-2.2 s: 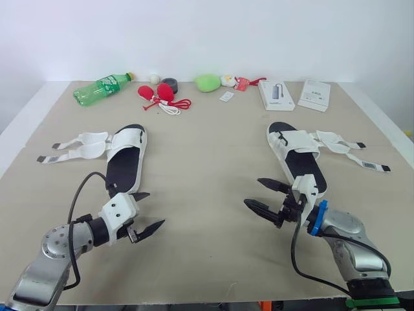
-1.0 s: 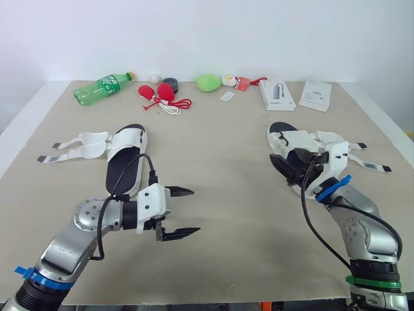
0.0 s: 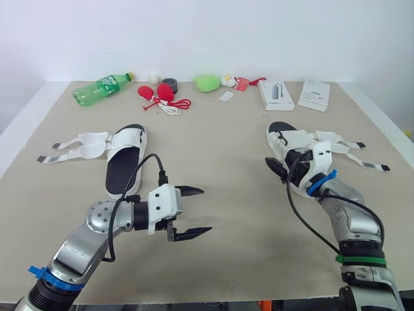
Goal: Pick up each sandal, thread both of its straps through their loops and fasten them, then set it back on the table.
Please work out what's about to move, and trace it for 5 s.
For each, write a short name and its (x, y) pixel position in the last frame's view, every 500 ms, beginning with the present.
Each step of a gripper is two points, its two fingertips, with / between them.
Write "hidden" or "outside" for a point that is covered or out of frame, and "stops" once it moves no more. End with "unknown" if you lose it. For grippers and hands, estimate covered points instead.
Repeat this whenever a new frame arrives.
white sandal with black insole: (300, 155) (266, 168) (237, 180) (234, 188) (232, 196) (230, 200) stops
left gripper: (205, 192)/(212, 227) (201, 190)/(209, 226) (197, 189)/(205, 225) (193, 189)/(201, 224) (189, 189)/(196, 223) (190, 195)/(194, 216) (193, 204)/(193, 207) stops
right gripper: (290, 152)/(265, 159) (266, 171)/(253, 176) (246, 188)/(243, 193) (245, 199)/(241, 204) (243, 211)/(240, 216) (241, 190)/(239, 194) (236, 154)/(234, 156) (225, 146)/(222, 145) (223, 141)/(221, 141) (213, 143)/(212, 144) (219, 193)/(219, 194)

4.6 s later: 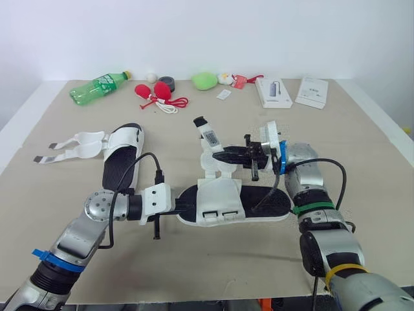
left gripper: (192, 205)/(192, 209) (192, 205)/(192, 208) (193, 204)/(193, 207) (193, 205)/(193, 208) (195, 203)/(195, 206) (198, 198)/(198, 201) (199, 200)/(199, 203) stops
right gripper: (213, 154)/(212, 156) (220, 202)/(221, 204) (236, 166)/(244, 201) (230, 207)/(231, 238) (223, 228)/(218, 253) (216, 226)/(211, 236) (217, 200)/(216, 202) (223, 183)/(222, 185) (228, 190)/(226, 191) (228, 197)/(227, 199) (225, 201)/(224, 203)

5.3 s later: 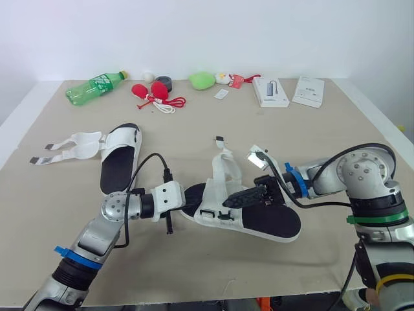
white sandal with black insole: (235, 206) (236, 206) (237, 206) (237, 207) (237, 208) (235, 205) (232, 199) (230, 195) stops
left gripper: (202, 200)/(202, 203) (202, 200)/(202, 203) (202, 200)/(202, 203) (202, 200)/(202, 203) (203, 200)/(203, 203) (202, 197)/(202, 201) (199, 194)/(199, 197) (197, 191)/(197, 194) stops
right gripper: (223, 203)/(222, 205) (227, 204)/(223, 209) (224, 193)/(219, 198) (219, 182)/(217, 184) (222, 194)/(221, 196) (225, 201)/(223, 207) (229, 205)/(226, 218) (230, 210)/(227, 226) (223, 219)/(221, 228) (220, 232)/(218, 235) (228, 255)/(226, 257)

